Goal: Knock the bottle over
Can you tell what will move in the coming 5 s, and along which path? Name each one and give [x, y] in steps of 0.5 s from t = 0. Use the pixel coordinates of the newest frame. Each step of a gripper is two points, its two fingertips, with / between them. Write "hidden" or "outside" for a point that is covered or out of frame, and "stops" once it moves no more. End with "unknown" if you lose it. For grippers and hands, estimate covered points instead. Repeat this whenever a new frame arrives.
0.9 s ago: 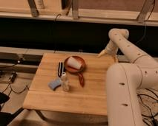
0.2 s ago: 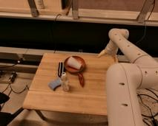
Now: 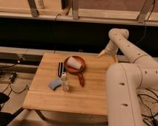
robot's right gripper: [100, 59]/[114, 62] [100, 59]/[114, 62] [103, 60]/[110, 62] [106, 61]/[107, 62] [106, 68]/[107, 68] [102, 79]/[103, 79] [97, 84]/[98, 83] [94, 86]/[94, 86] [84, 95]/[85, 95] [70, 101]/[71, 100] [59, 99]/[59, 98]

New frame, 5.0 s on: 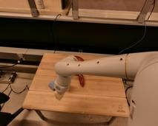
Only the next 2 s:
robot's right gripper: [59, 99]/[59, 98] [56, 97]/[57, 97] [58, 99]/[58, 98] [57, 95]/[58, 95] [60, 87]/[61, 87]

